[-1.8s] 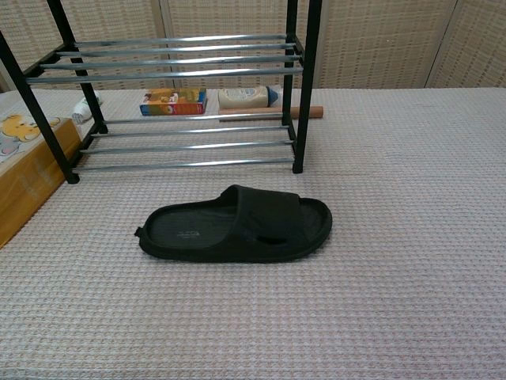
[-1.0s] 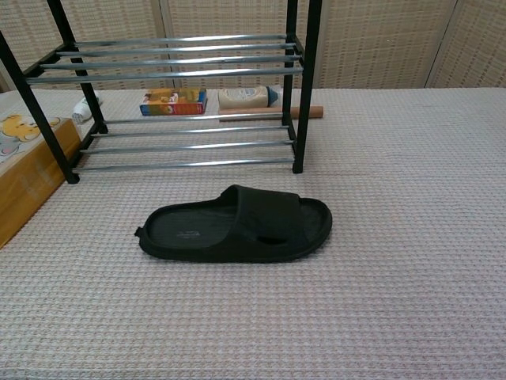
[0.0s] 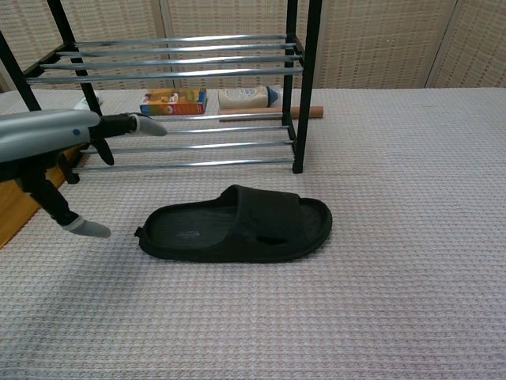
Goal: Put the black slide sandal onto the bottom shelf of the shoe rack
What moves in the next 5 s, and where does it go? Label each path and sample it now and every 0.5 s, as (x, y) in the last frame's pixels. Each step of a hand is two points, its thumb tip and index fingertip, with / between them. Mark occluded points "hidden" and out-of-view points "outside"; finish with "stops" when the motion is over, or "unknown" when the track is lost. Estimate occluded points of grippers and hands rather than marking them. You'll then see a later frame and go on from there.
black slide sandal: (236, 227) (236, 227) (236, 227) (236, 227) (238, 227) (244, 225) (235, 209) (213, 178) (199, 155) (195, 145) (191, 139)
five-fingered robot hand: (109, 234)/(165, 133) (137, 255)/(182, 173) (150, 259)/(193, 182) (165, 262)/(205, 188) (181, 261)/(217, 187) (196, 254)/(224, 192) (189, 240)/(213, 182) (177, 211)/(190, 160) (174, 186)/(175, 141) (178, 174)/(171, 133) (177, 166)/(167, 129)

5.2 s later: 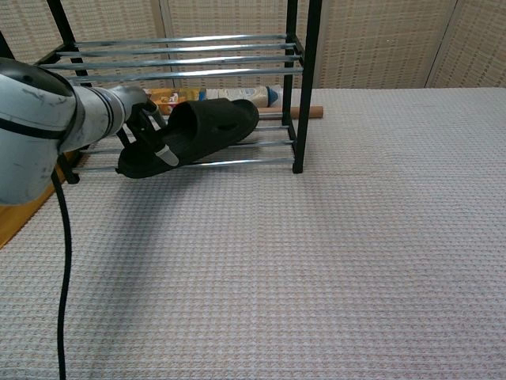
black slide sandal: (189, 137) (187, 138) (193, 143) (193, 144) (193, 144) (193, 144) (193, 144) (193, 144) (198, 143) (213, 139) (223, 135)
five-fingered robot hand: (176, 164)/(165, 127) (179, 161)/(157, 112) (193, 155)/(167, 112) (183, 159)/(172, 99) (174, 168)/(181, 111) (154, 200)/(176, 138) (122, 214)/(144, 150) (101, 230)/(121, 169) (118, 236)/(137, 178) (149, 235)/(168, 179) (181, 234)/(202, 178)

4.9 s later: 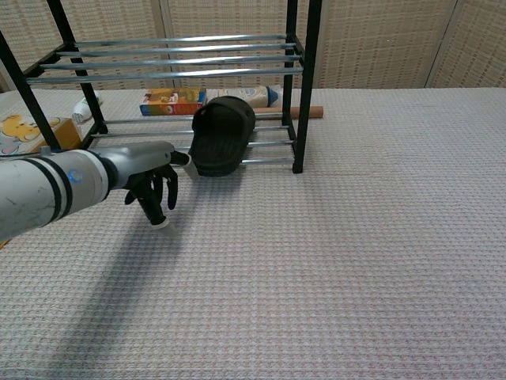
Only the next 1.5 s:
five-fingered robot hand: (176, 234)/(197, 178) (201, 232)/(223, 175) (195, 228)/(217, 165) (104, 195)/(123, 127)

